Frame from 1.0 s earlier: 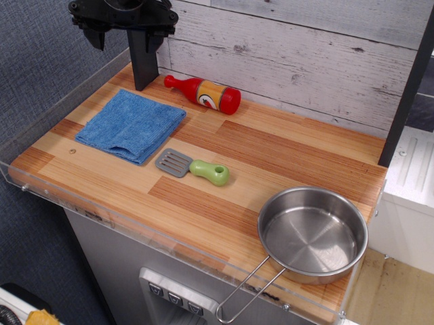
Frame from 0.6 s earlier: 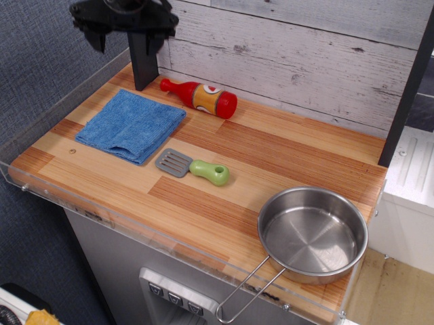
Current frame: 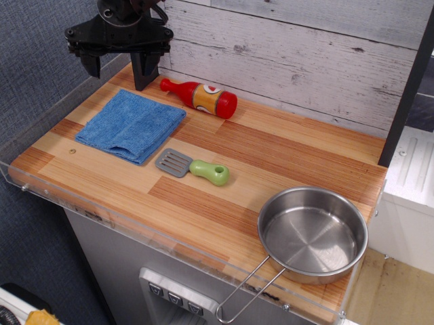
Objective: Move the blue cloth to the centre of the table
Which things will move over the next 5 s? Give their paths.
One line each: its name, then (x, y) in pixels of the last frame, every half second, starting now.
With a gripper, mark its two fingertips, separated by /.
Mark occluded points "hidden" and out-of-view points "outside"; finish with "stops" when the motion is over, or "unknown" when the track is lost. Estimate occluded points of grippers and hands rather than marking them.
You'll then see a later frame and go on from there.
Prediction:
blue cloth: (132, 126) (132, 126) (132, 126) (132, 126) (132, 125) (134, 124) (136, 124) (160, 130) (194, 135) (228, 143) (243, 146)
grey spatula with green handle: (192, 168) (192, 168) (192, 168) (192, 168) (192, 168) (192, 168) (192, 168) (204, 172) (232, 183) (245, 181) (245, 185)
steel pan with wire handle: (311, 237) (311, 237) (311, 237) (311, 237) (311, 237) (311, 237) (311, 237) (311, 237) (311, 237) (310, 239) (306, 250)
red sauce bottle: (203, 97) (206, 95) (203, 97) (207, 95) (205, 97) (205, 96) (205, 95) (206, 96) (212, 91) stops
black robot gripper: (96, 78)/(146, 76) (91, 96)/(138, 83) (90, 118)/(133, 100) (94, 142)/(135, 126) (104, 143)/(142, 131) (107, 148)/(143, 131) (110, 154)/(144, 131) (131, 155)/(167, 135) (160, 160)/(198, 142) (189, 170)/(232, 148) (202, 175)/(250, 151)

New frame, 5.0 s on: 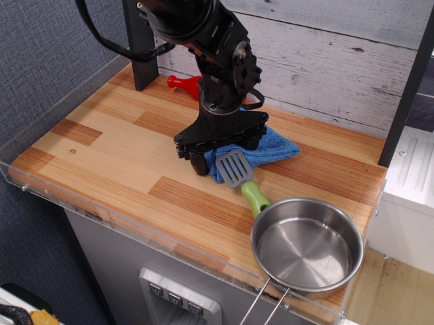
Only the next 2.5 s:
blue cloth: (243, 146) (232, 146) (214, 146) stops
grey spatula with green handle: (245, 185) (240, 190) (231, 199) (230, 203) stops
black robot gripper: (202, 175)/(250, 151) (194, 159)/(242, 139) (182, 134)/(229, 120) (170, 98)/(219, 81) (160, 72)/(210, 53) (160, 72)/(210, 53)

